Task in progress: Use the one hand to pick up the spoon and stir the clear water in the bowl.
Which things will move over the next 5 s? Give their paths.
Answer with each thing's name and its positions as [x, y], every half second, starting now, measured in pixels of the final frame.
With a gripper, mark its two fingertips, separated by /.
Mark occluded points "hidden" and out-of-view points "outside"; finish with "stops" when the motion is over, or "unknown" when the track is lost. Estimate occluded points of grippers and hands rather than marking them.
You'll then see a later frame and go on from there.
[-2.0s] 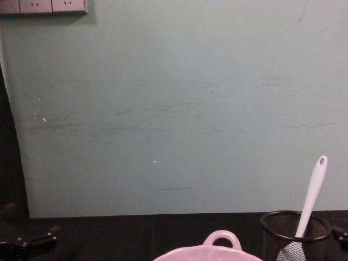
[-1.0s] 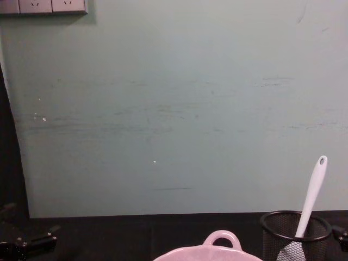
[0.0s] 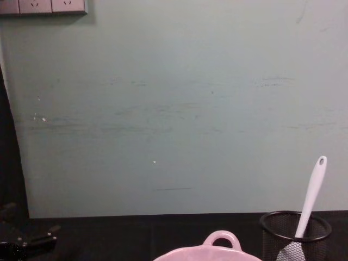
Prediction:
white silicone spatula: [303, 223] [303, 223] [303, 223] [303, 223] [303, 223] [302, 206] [299, 166] [298, 145] [298, 143] [298, 143] [268, 166]
robot's right gripper: outside [346, 198]/outside [313, 169]/[336, 194] [301, 160]/[318, 185] [307, 168]/[317, 180] [313, 161]/[317, 163] [303, 111]/[307, 111] [299, 84]/[303, 84] [299, 86]/[303, 85] [299, 86]/[303, 86] [258, 87]/[262, 86]

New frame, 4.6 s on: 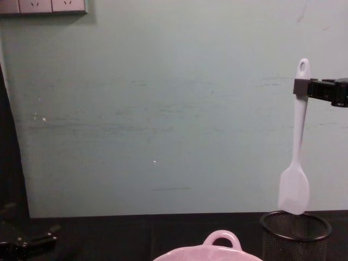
white silicone spatula: [297, 143] [261, 172] [224, 202] [188, 231] [219, 216] [220, 227] [185, 229] [203, 223] [226, 220] [192, 232] [184, 225]
robot's right gripper: [298, 86]/[302, 85] [247, 94]/[251, 93] [213, 153]/[217, 152] [185, 174]/[189, 172] [220, 163]/[224, 161] [218, 171]/[222, 169] [183, 173]/[187, 171] [198, 173]/[202, 171] [226, 166]/[230, 164] [189, 175]/[193, 172] [176, 170]/[181, 168]

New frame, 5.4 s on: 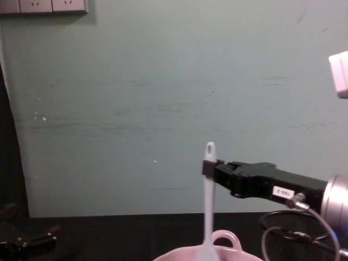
white silicone spatula: [208, 219] [227, 215] [199, 234] [190, 229] [213, 218] [217, 217] [188, 226] [192, 226] [218, 222] [210, 228] [173, 234]
robot's right gripper: [206, 166]/[210, 165] [224, 163]/[228, 161] [198, 176]/[202, 174] [178, 174]/[183, 173] [217, 164]/[221, 163] [217, 169]/[222, 167] [178, 173]/[183, 171] [188, 173]/[192, 172] [224, 168]/[228, 167] [209, 171]/[213, 169] [169, 176]/[174, 174]

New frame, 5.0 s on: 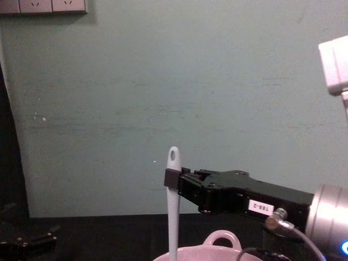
white silicone spatula: [173, 234] [196, 226] [218, 224] [206, 233] [201, 235] [216, 229] [223, 225] [200, 232] [182, 223] [204, 168] [250, 136]
robot's right gripper: [169, 176]/[174, 174] [187, 172]/[192, 171] [220, 164]/[224, 162] [203, 179]/[208, 177] [163, 180]/[168, 178] [182, 178]/[187, 177] [219, 168]/[223, 167] [191, 176]/[195, 174] [164, 164]/[169, 163] [197, 93]/[201, 93] [255, 59]/[259, 59]

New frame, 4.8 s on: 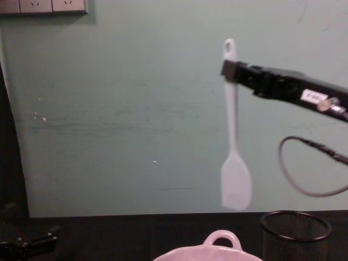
white silicone spatula: [233, 130] [276, 144] [296, 168] [299, 196] [300, 211] [298, 215] [299, 220] [300, 224] stops
robot's right gripper: [230, 66]/[234, 66] [281, 77]/[285, 77] [291, 109]/[294, 110] [298, 139]/[301, 140] [301, 154]/[303, 156] [299, 161]/[302, 163] [297, 164]/[301, 168] [296, 172]/[309, 183] [310, 185]/[340, 188] [346, 189]/outside [338, 209]/outside

